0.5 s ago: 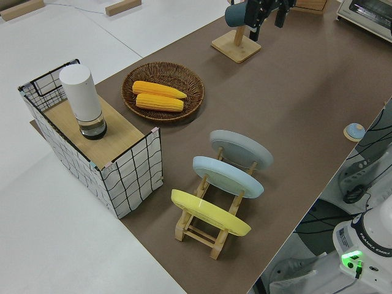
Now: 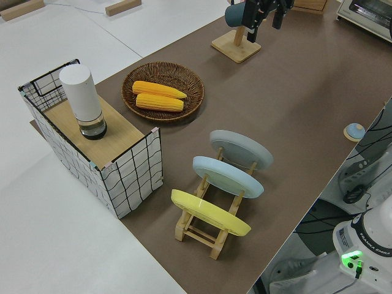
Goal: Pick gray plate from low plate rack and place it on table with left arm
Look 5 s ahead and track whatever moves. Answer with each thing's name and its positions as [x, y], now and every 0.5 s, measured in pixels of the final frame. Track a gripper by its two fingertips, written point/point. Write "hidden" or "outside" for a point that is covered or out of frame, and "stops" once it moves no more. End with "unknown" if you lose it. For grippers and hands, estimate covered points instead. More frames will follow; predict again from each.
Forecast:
gray plate: [241, 149] [241, 149] [241, 149] [241, 149] [241, 149] [241, 149] [241, 149] [242, 148] [243, 145] [245, 137] [248, 128]
black robot gripper: [251, 41]/[276, 28] [251, 52]/[276, 38] [253, 63]/[277, 50] [260, 84]/[282, 69] [249, 104]/[270, 88] [239, 125]/[258, 107] [230, 143]/[247, 126] [233, 145]/[242, 135] [235, 144]/[239, 140] [237, 134]/[241, 130] [240, 125]/[243, 121]

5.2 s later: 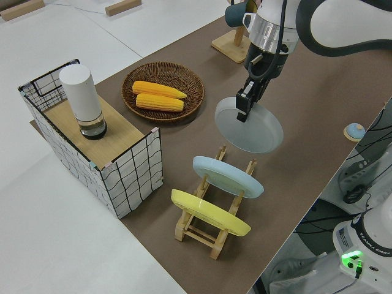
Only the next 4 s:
gray plate: [249, 125] [261, 115] [273, 106] [282, 101] [282, 108] [283, 114] [282, 119] [280, 123] [277, 127]
black robot gripper: [241, 121]/[244, 117] [251, 113]/[254, 109] [261, 105]/[264, 101] [268, 102]/[270, 98] [269, 109]/[271, 105] [269, 116]/[272, 112] [262, 110]/[271, 103] [251, 99]/[268, 87] [240, 87]/[265, 71]

